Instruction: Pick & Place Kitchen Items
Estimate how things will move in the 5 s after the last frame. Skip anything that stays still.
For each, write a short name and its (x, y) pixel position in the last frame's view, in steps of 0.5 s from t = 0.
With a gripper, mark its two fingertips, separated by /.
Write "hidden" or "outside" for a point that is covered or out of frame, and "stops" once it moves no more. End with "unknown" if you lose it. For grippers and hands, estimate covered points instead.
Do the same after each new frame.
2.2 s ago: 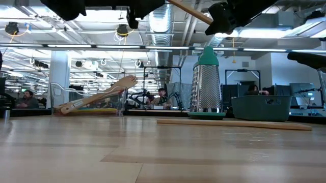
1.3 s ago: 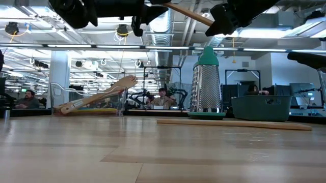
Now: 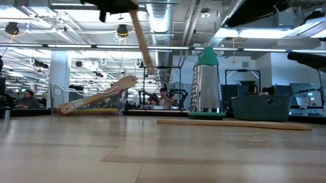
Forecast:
wooden slotted spatula: (138, 28) (114, 45) (102, 53) (97, 67) (97, 79) (94, 85) (94, 90) (94, 94) stops
robot's left gripper: (137, 8)/(137, 8) (118, 29)/(118, 29) (109, 43)/(109, 43) (105, 60)/(105, 60) (105, 75)/(105, 75) (102, 81)/(103, 82) (104, 66)/(108, 69) (107, 30)/(111, 30) (123, 10)/(123, 8) (130, 25)/(130, 24) (160, 53)/(160, 53)
robot's right gripper: (226, 24)/(228, 25) (228, 45)/(231, 45) (225, 53)/(228, 53) (226, 61)/(229, 60) (233, 74)/(236, 73) (233, 74)/(236, 73) (234, 75)/(237, 74) (234, 75)/(236, 74) (230, 73)/(233, 73) (219, 61)/(219, 62) (221, 41)/(221, 41)

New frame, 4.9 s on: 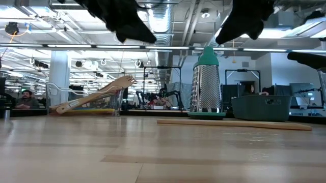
wooden slotted spoon: (234, 124) (234, 124) (234, 124) (236, 124) (234, 124) (185, 122) (152, 121) (149, 121) (145, 121) stops
robot's left gripper: (155, 40)/(155, 40) (179, 88)/(179, 88) (176, 110)/(176, 110) (175, 120)/(175, 120) (167, 128)/(167, 128) (132, 121)/(132, 121) (98, 115)/(98, 115) (109, 84)/(109, 84) (107, 79)/(107, 79) (117, 89)/(117, 89) (129, 107)/(129, 107)
robot's right gripper: (216, 44)/(216, 44) (241, 31)/(241, 31) (240, 31)/(240, 31) (240, 31)/(240, 31) (240, 31)/(240, 31) (240, 31)/(240, 31) (234, 34)/(234, 34) (219, 44)/(219, 44) (196, 96)/(196, 96) (168, 110)/(168, 110) (163, 117)/(163, 117)

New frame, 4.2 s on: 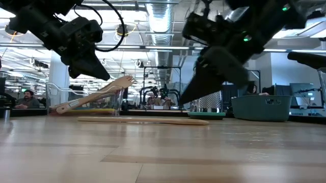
wooden slotted spoon: (144, 120) (144, 120) (144, 120) (144, 120) (143, 120) (138, 120) (134, 120) (132, 121) stops
robot's left gripper: (109, 78)/(109, 78) (126, 94)/(126, 94) (132, 109)/(132, 109) (133, 109)/(133, 109) (130, 117)/(130, 117) (133, 123)/(133, 123) (130, 126)/(130, 126) (132, 124)/(132, 124) (131, 116)/(131, 116) (97, 86)/(97, 86) (72, 122)/(72, 122)
robot's right gripper: (180, 104)/(180, 104) (164, 108)/(164, 108) (163, 125)/(163, 125) (165, 123)/(165, 123) (165, 123)/(165, 123) (162, 120)/(162, 120) (155, 115)/(155, 115) (156, 123)/(156, 123) (160, 126)/(160, 126) (173, 113)/(173, 113) (180, 119)/(180, 119)

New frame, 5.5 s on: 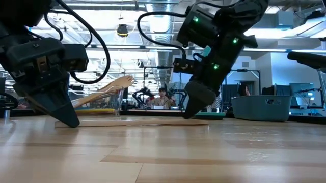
wooden slotted spoon: (132, 123) (128, 124) (139, 127) (139, 127) (139, 127) (162, 129) (172, 129) (170, 127) (168, 127) (170, 127) (166, 127)
robot's left gripper: (77, 127)/(77, 127) (82, 126)/(82, 125) (93, 114)/(93, 114) (103, 110)/(103, 110) (112, 114)/(112, 114) (149, 126)/(149, 125) (154, 126)/(154, 126) (153, 129)/(154, 129) (153, 130)/(154, 130) (159, 123)/(159, 123) (164, 118)/(164, 118)
robot's right gripper: (186, 121)/(186, 121) (194, 131)/(194, 131) (176, 107)/(176, 107) (189, 110)/(189, 110) (209, 132)/(209, 132) (202, 131)/(202, 131) (183, 121)/(183, 121) (177, 123)/(177, 123) (175, 119)/(175, 119) (185, 128)/(185, 128) (182, 130)/(182, 130)

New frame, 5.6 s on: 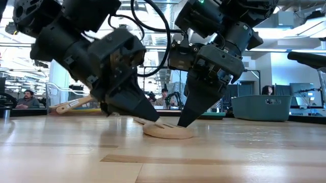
wooden slotted spoon: (161, 128) (161, 128) (164, 128) (165, 129) (166, 128) (166, 128) (157, 129) (146, 130) (146, 130) (146, 130) (158, 130)
robot's left gripper: (159, 118)/(159, 118) (148, 118)/(148, 118) (148, 124)/(148, 124) (148, 124)/(148, 124) (149, 123)/(149, 123) (151, 121)/(151, 121) (151, 121)/(151, 121) (146, 116)/(146, 116) (132, 124)/(132, 124) (127, 125)/(127, 125) (123, 132)/(123, 132)
robot's right gripper: (180, 129)/(180, 129) (179, 129)/(179, 129) (177, 128)/(177, 128) (167, 117)/(167, 117) (169, 116)/(169, 116) (179, 125)/(179, 125) (167, 123)/(167, 123) (161, 116)/(161, 116) (171, 127)/(171, 127) (178, 131)/(178, 131) (171, 145)/(171, 145)

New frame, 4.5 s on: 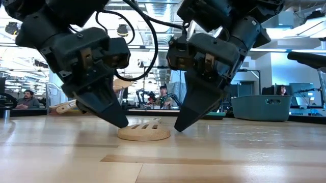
wooden slotted spoon: (146, 130) (158, 130) (163, 131) (166, 131) (180, 132) (195, 132) (207, 131) (217, 127) (224, 122) (222, 113) (193, 112)
robot's left gripper: (127, 125)/(127, 125) (123, 132)/(123, 132) (125, 130)/(125, 130) (125, 131)/(125, 131) (125, 130)/(125, 130) (148, 142)/(148, 142) (146, 143)/(146, 143) (146, 144)/(146, 144) (147, 143)/(147, 143) (149, 140)/(149, 140) (147, 131)/(147, 131)
robot's right gripper: (178, 131)/(178, 131) (171, 145)/(171, 145) (136, 125)/(136, 125) (150, 116)/(150, 116) (197, 128)/(197, 128) (178, 156)/(178, 156) (154, 144)/(154, 144) (148, 137)/(148, 137) (136, 106)/(136, 106) (139, 101)/(139, 101) (138, 97)/(138, 97)

